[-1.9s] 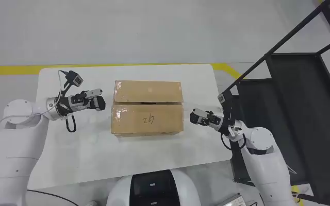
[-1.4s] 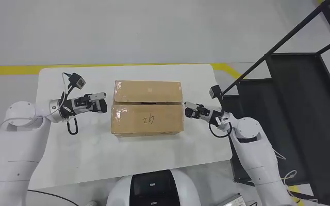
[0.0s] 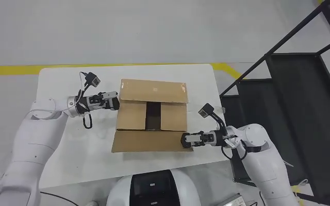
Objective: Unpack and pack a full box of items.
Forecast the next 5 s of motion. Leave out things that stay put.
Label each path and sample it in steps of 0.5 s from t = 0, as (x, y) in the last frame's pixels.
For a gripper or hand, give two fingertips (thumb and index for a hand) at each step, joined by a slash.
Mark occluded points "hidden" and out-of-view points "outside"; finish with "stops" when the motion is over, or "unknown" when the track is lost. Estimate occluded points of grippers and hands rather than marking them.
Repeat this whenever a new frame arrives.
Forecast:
robot's left gripper: (121, 103)/(115, 93) (124, 100)/(119, 90) (124, 99)/(117, 87) (132, 93)/(121, 78) (136, 82)/(126, 64) (143, 76)/(136, 56) (145, 103)/(145, 87) (142, 107)/(140, 90) (138, 100)/(132, 82) (140, 81)/(130, 61) (143, 70)/(139, 48)
robot's right gripper: (187, 139)/(181, 141) (191, 146)/(182, 149) (195, 150)/(183, 153) (190, 162)/(179, 165) (206, 155)/(180, 160) (182, 120)/(174, 132) (171, 135)/(170, 146) (171, 138)/(169, 149) (171, 137)/(169, 149) (170, 139)/(169, 151) (169, 140)/(169, 151)

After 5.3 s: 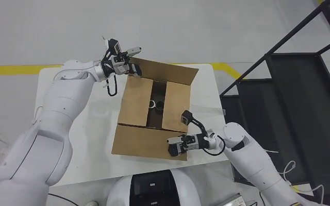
robot's left gripper: (143, 70)/(139, 48) (143, 70)/(139, 48) (143, 70)/(139, 48) (139, 60)/(136, 40) (136, 65)/(141, 45) (131, 72)/(139, 52) (130, 70)/(133, 49) (117, 57)/(103, 36) (117, 57)/(103, 36) (119, 56)/(105, 36) (119, 56)/(106, 35)
robot's right gripper: (169, 140)/(169, 151) (169, 142)/(170, 153) (169, 142)/(170, 153) (169, 142)/(170, 153) (169, 142)/(170, 153) (169, 142)/(170, 153) (169, 142)/(170, 153) (159, 148)/(166, 156) (144, 125)/(153, 133) (133, 115)/(149, 123) (137, 112)/(153, 120)

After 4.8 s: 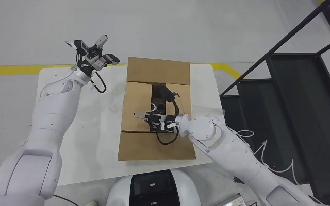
robot's left gripper: (118, 56)/(104, 35) (121, 58)/(109, 36) (121, 57)/(109, 36) (122, 55)/(103, 35) (117, 49)/(93, 29) (124, 60)/(109, 32) (116, 49)/(93, 23) (122, 50)/(98, 26) (128, 53)/(106, 28) (131, 55)/(110, 29) (124, 75)/(120, 48)
robot's right gripper: (134, 113)/(151, 120) (143, 110)/(159, 119) (132, 116)/(143, 127) (122, 125)/(130, 131) (105, 134)/(119, 136) (100, 136)/(116, 137) (109, 137)/(123, 138) (121, 122)/(135, 123) (138, 110)/(153, 116) (111, 118)/(119, 120) (98, 120)/(115, 118)

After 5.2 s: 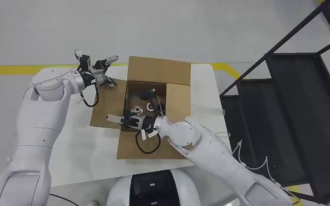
robot's left gripper: (117, 82)/(117, 56) (125, 84)/(120, 57) (130, 65)/(128, 38) (162, 88)/(177, 73) (168, 100)/(186, 86) (185, 96)/(197, 79) (192, 99)/(204, 80) (192, 99)/(204, 80) (189, 92)/(201, 74) (177, 91)/(189, 73) (174, 100)/(187, 83)
robot's right gripper: (107, 118)/(124, 116) (146, 110)/(155, 112) (168, 105)/(173, 111) (197, 103)/(196, 112) (202, 106)/(199, 115) (200, 121)/(191, 127) (205, 129)/(192, 135) (205, 129)/(192, 135) (204, 127)/(192, 134) (214, 137)/(203, 143) (204, 136)/(196, 143)

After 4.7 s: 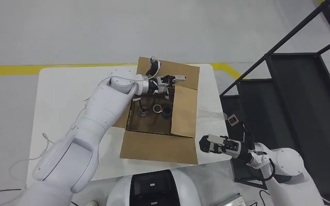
brown cardboard box: (161, 111) (161, 111) (161, 111) (163, 109) (165, 106) (166, 105) stops
black cylindrical sleeve: (167, 111) (167, 111) (167, 111) (167, 108) (168, 105) (168, 103) stops
robot's left gripper: (172, 94)/(185, 77) (181, 102)/(194, 84) (199, 113)/(213, 95) (200, 115)/(215, 96) (195, 103)/(204, 84) (177, 96)/(179, 78) (173, 101)/(176, 83) (163, 97)/(163, 80) (161, 98)/(160, 81) (160, 99)/(160, 82) (163, 101)/(164, 84)
robot's right gripper: (209, 137)/(200, 143) (201, 139)/(193, 145) (196, 147)/(189, 151) (208, 126)/(206, 135) (215, 112)/(212, 123) (217, 101)/(209, 113) (187, 116)/(189, 126) (162, 119)/(173, 129) (178, 104)/(181, 121) (205, 86)/(199, 99) (203, 83)/(214, 93)

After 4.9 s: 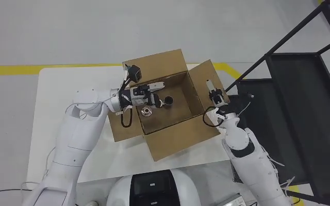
brown cardboard box: (168, 104) (168, 104) (168, 104) (168, 104) (167, 104) (163, 107) (159, 111) stops
silver metal flange: (146, 111) (146, 111) (146, 111) (146, 111) hidden hidden (139, 114) stops
white ring: (158, 104) (158, 104) (158, 104) (158, 104) (158, 104) (155, 107) (153, 110) stops
black cylindrical sleeve: (169, 101) (169, 101) (169, 101) (169, 101) (168, 102) (166, 107) (163, 111) (162, 112) (162, 112) (162, 112) hidden
robot's left gripper: (162, 101)/(163, 84) (161, 99)/(161, 82) (156, 98)/(157, 80) (162, 111)/(175, 93) (155, 125)/(176, 110) (146, 129)/(166, 114) (132, 124)/(151, 106) (145, 102)/(146, 85) (143, 99)/(139, 84) stops
robot's right gripper: (207, 80)/(214, 91) (198, 88)/(211, 97) (173, 99)/(182, 105) (198, 90)/(201, 100) (208, 92)/(208, 102) (205, 94)/(205, 103) (197, 97)/(198, 105) (161, 106)/(179, 105) (148, 117)/(173, 108) stops

